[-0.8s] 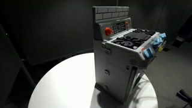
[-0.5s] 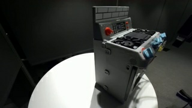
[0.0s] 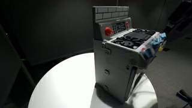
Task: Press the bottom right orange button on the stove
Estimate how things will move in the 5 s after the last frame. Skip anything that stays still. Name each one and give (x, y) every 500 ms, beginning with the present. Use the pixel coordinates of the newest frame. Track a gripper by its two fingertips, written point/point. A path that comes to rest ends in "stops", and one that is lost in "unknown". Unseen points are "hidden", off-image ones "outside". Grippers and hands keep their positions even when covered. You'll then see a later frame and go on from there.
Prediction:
black robot gripper: (164, 34)/(178, 31) (150, 19)/(164, 19) (140, 20)/(153, 20) (134, 24)/(147, 24) (131, 26)/(144, 26) (130, 27)/(142, 26) (128, 27)/(141, 26) (127, 28)/(140, 26) (128, 26)/(141, 25) (129, 27)/(142, 26) (130, 27)/(143, 26)

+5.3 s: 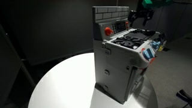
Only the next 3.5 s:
black robot gripper: (131, 27)/(143, 26) (130, 27)/(143, 26) (130, 27)/(143, 26) (129, 27)/(142, 26) (128, 28)/(141, 27) (129, 26)/(142, 26) (135, 25)/(148, 24) (148, 23)/(160, 22)

